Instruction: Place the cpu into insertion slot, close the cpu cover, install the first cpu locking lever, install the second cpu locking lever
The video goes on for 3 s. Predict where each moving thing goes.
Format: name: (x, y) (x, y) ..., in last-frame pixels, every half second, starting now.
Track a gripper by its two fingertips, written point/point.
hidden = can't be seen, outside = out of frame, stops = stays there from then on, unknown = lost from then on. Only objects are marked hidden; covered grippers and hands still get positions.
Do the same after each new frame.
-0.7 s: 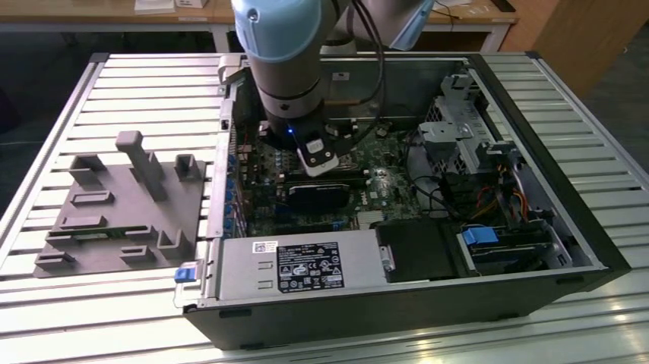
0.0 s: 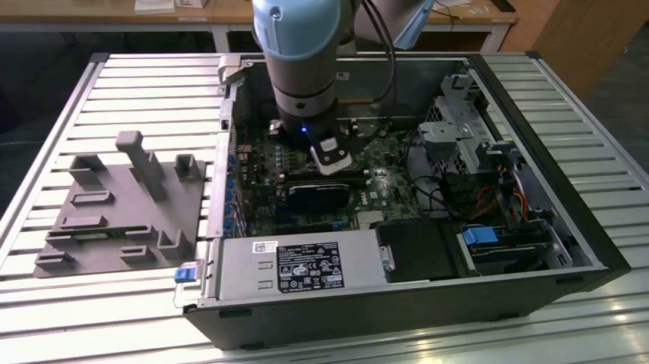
gripper: (314, 157)/(313, 157) (324, 156)/(324, 156) (332, 158)/(332, 158) (333, 160)/(333, 160) (333, 156)/(332, 156) (332, 152)/(332, 152) (332, 151)/(331, 151)

